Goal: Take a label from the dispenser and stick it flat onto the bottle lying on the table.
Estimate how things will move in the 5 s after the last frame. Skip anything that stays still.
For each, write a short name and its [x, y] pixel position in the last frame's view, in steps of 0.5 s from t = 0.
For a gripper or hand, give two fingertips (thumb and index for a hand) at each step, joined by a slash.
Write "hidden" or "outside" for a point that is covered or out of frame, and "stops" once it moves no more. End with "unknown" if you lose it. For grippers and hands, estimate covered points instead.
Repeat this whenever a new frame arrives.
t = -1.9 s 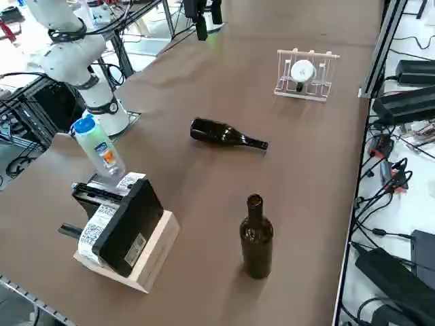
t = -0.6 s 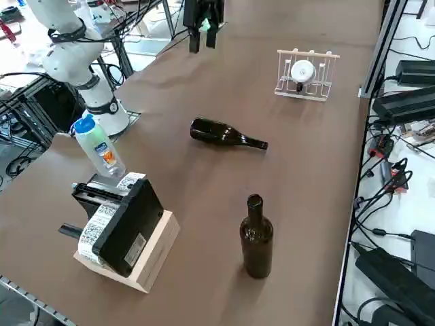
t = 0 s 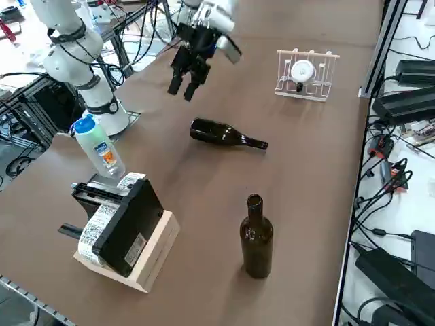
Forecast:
gripper: [171, 93]/[186, 99] [154, 120]/[166, 130] [136, 146]/[147, 158] [131, 160]/[140, 173] [131, 164]/[140, 178] [131, 167]/[140, 181] [128, 170]/[135, 183] [128, 171]/[135, 183] [130, 171]/[136, 182] [130, 171]/[136, 180] [132, 173]/[134, 176]

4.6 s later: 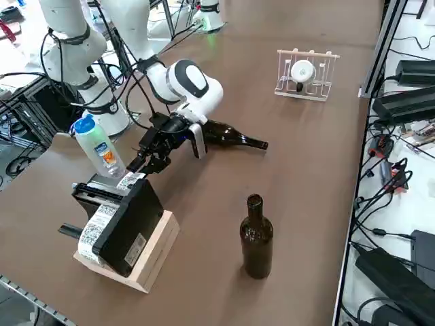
white printed label: [130, 180] [129, 179] [128, 177] [122, 170] [116, 163] [125, 148] [147, 131] [175, 114] [187, 114] [197, 115] [203, 116]
gripper: [130, 171]/[136, 180] [133, 173]/[134, 174] [131, 170]/[131, 170] [124, 161]/[124, 161] [120, 155]/[120, 155] [119, 143]/[120, 144] [153, 118]/[153, 118] [177, 109]/[177, 109] [193, 106]/[193, 106] [198, 112]/[198, 112] [205, 113]/[205, 113]

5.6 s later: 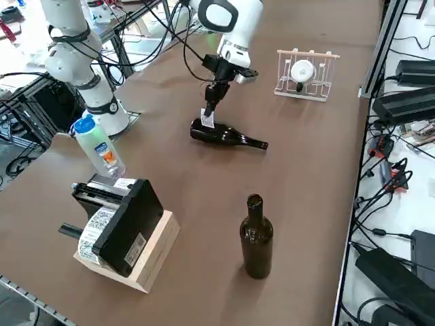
white printed label: [207, 118] [209, 120] [211, 120] [213, 120] stops
gripper: [208, 115]/[208, 115] [210, 117]/[210, 117] [213, 117]/[213, 117] [214, 115]/[214, 115] [215, 116]/[215, 116] stops

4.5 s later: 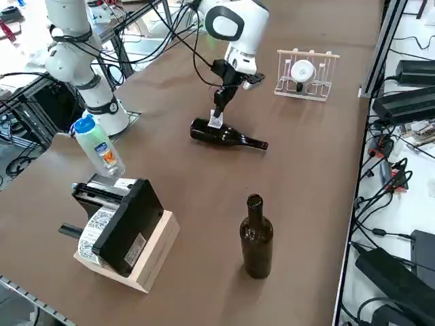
gripper: [217, 116]/[218, 116] [217, 116]/[218, 116] [218, 118]/[218, 118] [218, 118]/[219, 117] [216, 119]/[223, 114] [219, 117]/[230, 110] [219, 116]/[230, 109] [216, 118]/[227, 112] [210, 120]/[222, 114] [206, 123]/[218, 117] [205, 125]/[217, 119]

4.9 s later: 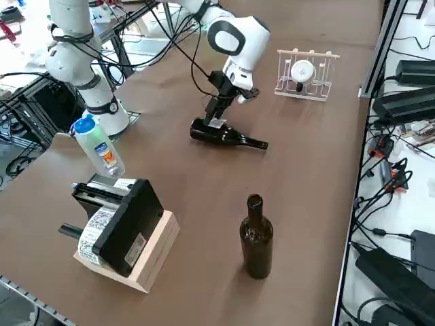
human hand on the left: outside outside outside [121, 29]/[117, 32] [94, 51]/[89, 55] [68, 73]/[61, 77] [54, 84]/[47, 88] outside outside outside outside
human hand on the right: outside outside outside outside outside [128, 50]/[133, 53] [110, 69]/[113, 73] [72, 107]/[73, 113] [35, 145]/[33, 152] [47, 128]/[47, 135] [76, 93]/[78, 99]
gripper: [205, 124]/[217, 118] [205, 126]/[216, 121] [205, 127]/[216, 122] [205, 129]/[216, 123] [208, 125]/[220, 119] [212, 114]/[224, 109] [212, 100]/[228, 96] [202, 83]/[221, 78] [193, 65]/[214, 54] [191, 49]/[213, 33] [188, 42]/[206, 27]

